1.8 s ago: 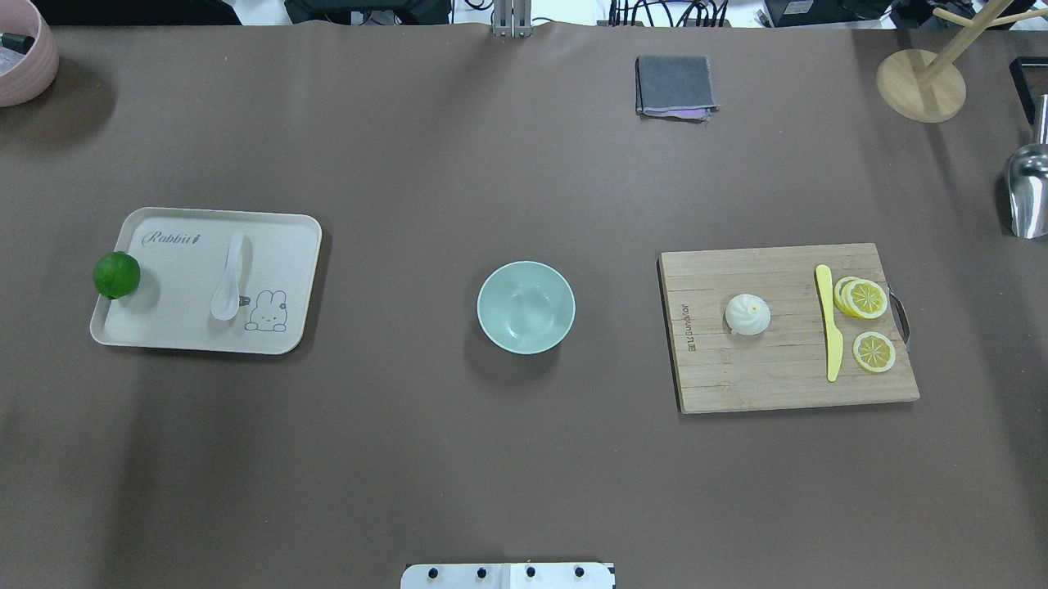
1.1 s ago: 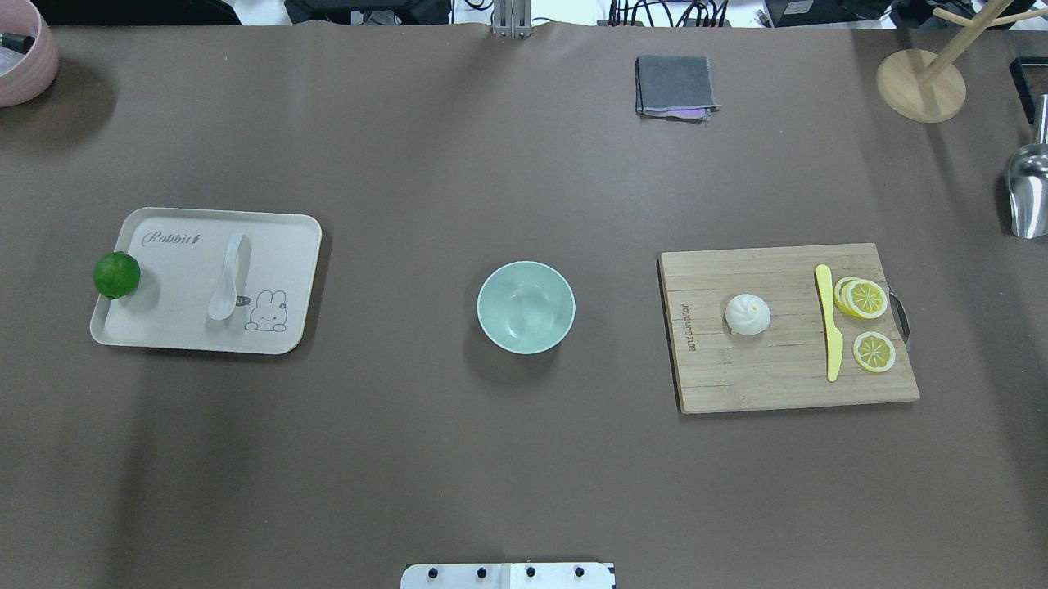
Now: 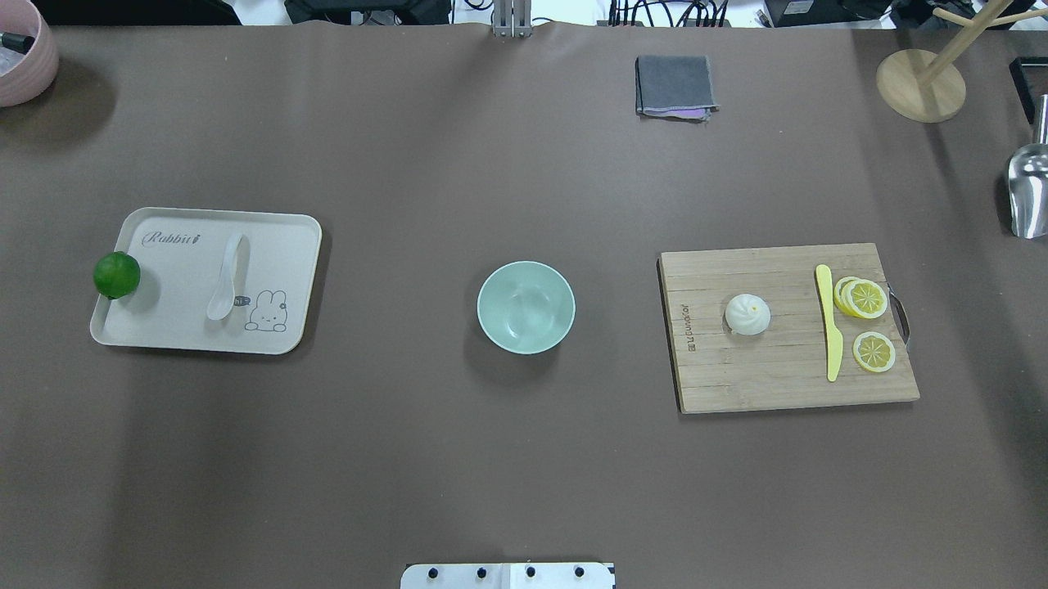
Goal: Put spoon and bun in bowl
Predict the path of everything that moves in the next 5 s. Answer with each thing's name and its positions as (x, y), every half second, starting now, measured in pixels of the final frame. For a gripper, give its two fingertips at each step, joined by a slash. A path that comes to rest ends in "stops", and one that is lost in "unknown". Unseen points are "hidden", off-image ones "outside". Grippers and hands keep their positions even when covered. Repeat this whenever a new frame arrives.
robot's left gripper: outside outside outside outside outside outside outside (86, 200)/(147, 192) (161, 210)/(215, 205) (198, 244)/(244, 241) (212, 262)/(252, 262)
robot's right gripper: outside outside outside outside outside outside (906, 209)/(961, 197) (787, 252)/(844, 242) (729, 306)/(786, 295) (718, 317)/(774, 305) (720, 318)/(767, 309)

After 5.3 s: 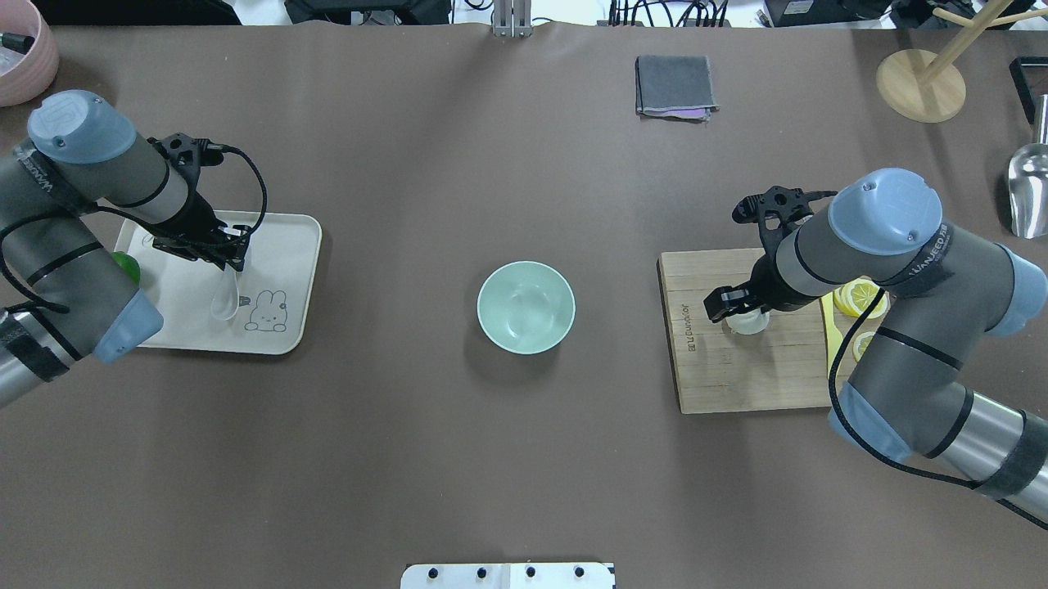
white soup spoon: (226, 281) (251, 271) (313, 260) (373, 250) (416, 251) (477, 261) (513, 288) stops
white steamed bun: (748, 314) (748, 314) (750, 314) (751, 314) (745, 313) (725, 307) (668, 298) (607, 304) (547, 322) (537, 323) (535, 322)
robot's left gripper: (225, 265)/(244, 265) (270, 244)/(280, 242) (347, 229)/(357, 226) (362, 228)/(372, 225) (406, 230)/(417, 226) (470, 239)/(480, 234) (496, 268)/(513, 261) (396, 259)/(451, 236) (243, 235)/(302, 213) (225, 240)/(284, 219) (108, 224)/(168, 223)
robot's right gripper: (716, 315)/(759, 306) (714, 314)/(757, 305) (724, 301)/(763, 293) (738, 305)/(762, 300) (742, 305)/(748, 303) (716, 294)/(723, 293) (669, 280)/(674, 280) (603, 286)/(608, 285) (536, 292)/(544, 292) (526, 284)/(574, 285) (692, 234)/(750, 229)

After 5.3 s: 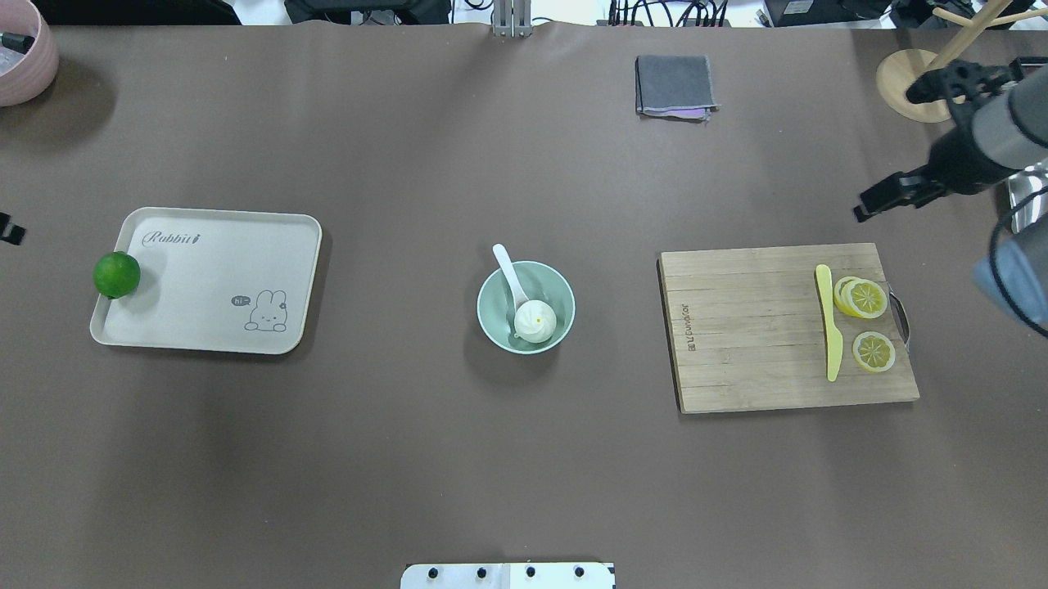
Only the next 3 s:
robot's left gripper: outside/(27, 236) outside outside outside outside outside outside
robot's right gripper: (851, 216)/(904, 203) (1029, 216)/outside outside outside outside outside outside

